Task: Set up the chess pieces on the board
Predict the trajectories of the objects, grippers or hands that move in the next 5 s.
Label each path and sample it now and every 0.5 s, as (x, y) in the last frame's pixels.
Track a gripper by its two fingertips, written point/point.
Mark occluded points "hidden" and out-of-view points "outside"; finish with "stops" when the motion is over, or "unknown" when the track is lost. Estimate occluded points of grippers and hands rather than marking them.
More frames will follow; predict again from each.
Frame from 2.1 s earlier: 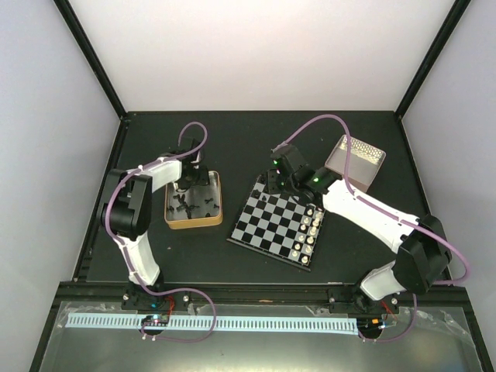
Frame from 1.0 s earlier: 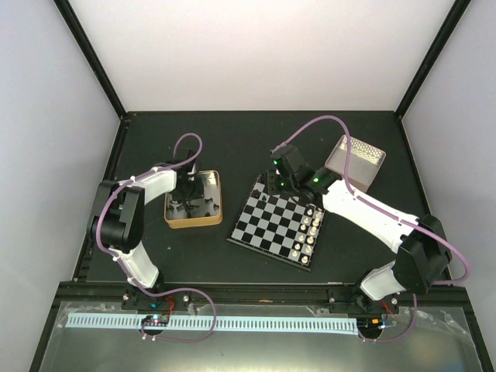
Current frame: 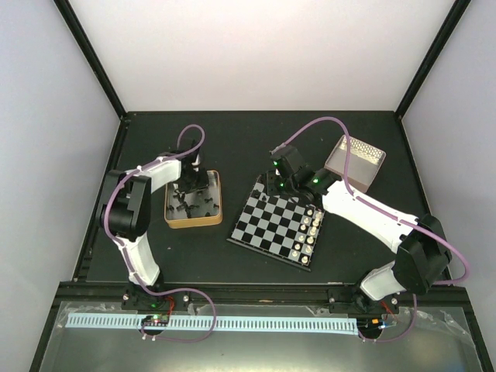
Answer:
black chess pawn: (182, 198) (182, 198) (182, 198) (204, 192) (225, 186) (233, 182) (234, 178) hidden hidden hidden hidden
left gripper: (188, 193)/(194, 192) (186, 196)/(191, 195) (187, 197)/(191, 196) (206, 191)/(209, 192) (226, 185)/(227, 188) (232, 181)/(232, 185) (229, 182)/(226, 188) (220, 182)/(215, 193) (207, 179)/(200, 196) stops
right gripper: (267, 188)/(268, 195) (267, 188)/(268, 195) (265, 188)/(267, 195) (253, 181)/(255, 189) (241, 175)/(244, 183) (232, 175)/(234, 182) (234, 175)/(235, 179) (244, 177)/(245, 181) (255, 184)/(257, 189) (253, 186)/(257, 191) (253, 188)/(257, 193)

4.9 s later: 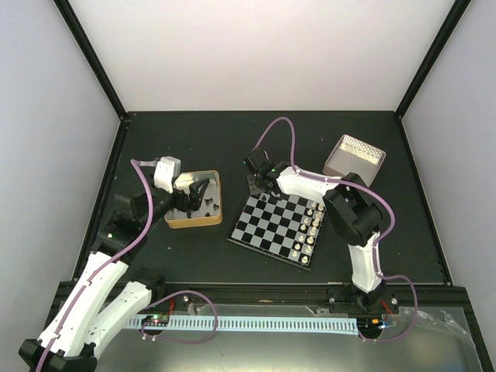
black chess pawn: hidden hidden (194, 207) hidden hidden hidden (187, 202) (201, 194) (219, 185) (231, 183) (241, 184)
left gripper: (208, 179)/(201, 196) (209, 179)/(201, 196) (214, 181)/(209, 197) (193, 203)/(193, 211) (190, 206)/(191, 212) (187, 204)/(190, 207) (185, 201)/(189, 201) (199, 193)/(202, 194) (218, 182)/(219, 186) (230, 181)/(230, 185) (239, 182)/(239, 186)
right gripper: (253, 188)/(257, 193) (253, 188)/(258, 194) (260, 180)/(263, 185) (278, 203)/(280, 211) (272, 203)/(274, 212) (270, 201)/(273, 210) (268, 199)/(271, 208) (263, 192)/(265, 200) (257, 183)/(258, 191) (253, 180)/(255, 188) (251, 179)/(253, 187)

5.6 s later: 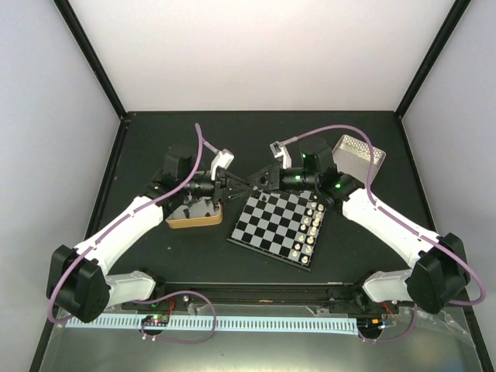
black chess pawn: (253, 186) (252, 182) (252, 177) (251, 175) (244, 182) (238, 190) (232, 196) (229, 196) (226, 197) stops
left gripper: (251, 184)/(251, 188) (251, 181)/(251, 184) (250, 177)/(250, 181) (248, 176)/(248, 179) (242, 182)/(242, 185) (236, 189)/(236, 192) (230, 195)/(230, 198) (228, 195)/(228, 198) (225, 195)/(225, 198) stops
right gripper: (249, 178)/(252, 187) (251, 174)/(254, 183) (253, 171)/(256, 179) (255, 170)/(258, 178) (257, 187)/(259, 195) (258, 203)/(261, 211) (258, 216)/(262, 224) (256, 213)/(259, 221) stops

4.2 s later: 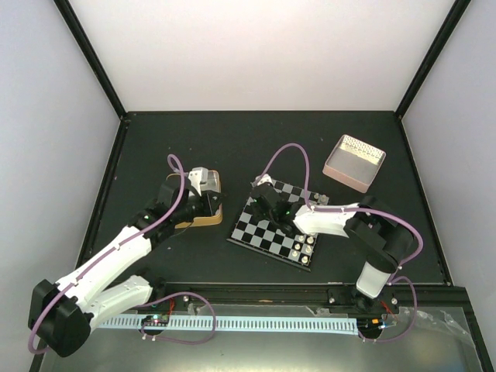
black chess pawn: (226, 197) (226, 199) (226, 200) (227, 202) (229, 203) (230, 204) (231, 206) (238, 209) (252, 213) (256, 214) (256, 213)
left gripper: (224, 195)/(224, 198) (224, 197)/(224, 200) (224, 199)/(224, 202) (226, 200)/(226, 203) (227, 201)/(227, 204) (229, 202)/(228, 206) (230, 203)/(229, 207) (238, 206)/(237, 210) (252, 211)/(249, 214) (256, 212)/(253, 214) (257, 210)/(254, 213)
right gripper: (253, 209)/(257, 217) (255, 210)/(258, 218) (255, 210)/(259, 219) (252, 211)/(256, 219) (253, 210)/(257, 218) (261, 209)/(264, 217) (268, 208)/(271, 216) (277, 208)/(279, 217) (286, 211)/(288, 219) (290, 212)/(292, 220) (291, 212)/(293, 221)

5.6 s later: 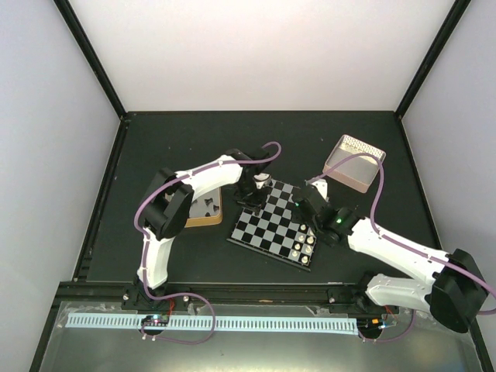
left gripper: (258, 209)/(254, 212) (238, 206)/(234, 209) (214, 202)/(210, 206) (197, 200)/(193, 204) (191, 201)/(185, 202) (191, 201)/(186, 202) (192, 199)/(187, 201) (199, 195)/(197, 198) (228, 192)/(227, 195) (257, 189)/(257, 193) (258, 190)/(258, 193)
right gripper: (293, 212)/(295, 221) (292, 212)/(294, 221) (290, 212)/(292, 221) (286, 212)/(288, 220) (280, 211)/(282, 219) (279, 210)/(281, 219) (278, 210)/(281, 219) (274, 206)/(276, 215) (265, 194)/(268, 202) (257, 181)/(260, 190) (256, 181)/(259, 190)

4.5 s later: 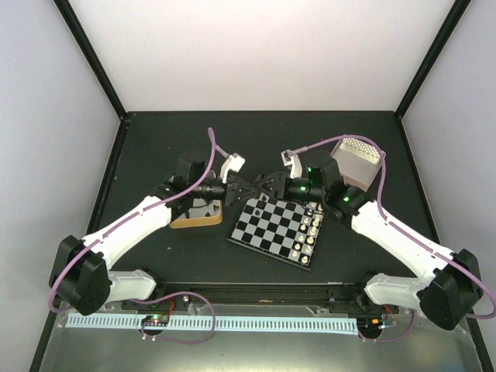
black chess piece: (258, 191) (259, 191) (259, 192) (260, 192) (260, 192) (259, 187) (256, 182) (254, 179) (254, 180) (250, 188) (245, 200)
left gripper: (257, 189)/(257, 193) (258, 190)/(258, 193) (259, 190)/(259, 194) (259, 191)/(259, 195) (259, 191)/(259, 195) (258, 185)/(258, 189) (255, 180)/(255, 184) (253, 178)/(253, 181) (253, 179)/(253, 182) (248, 186)/(248, 190) (244, 198)/(242, 202)
right gripper: (257, 181)/(260, 190) (256, 181)/(259, 190) (255, 181)/(259, 190) (256, 180)/(260, 189) (257, 179)/(262, 188) (258, 178)/(262, 188) (256, 174)/(260, 185) (255, 170)/(259, 182) (255, 170)/(259, 183) (274, 177)/(276, 189) (305, 188)/(304, 200)

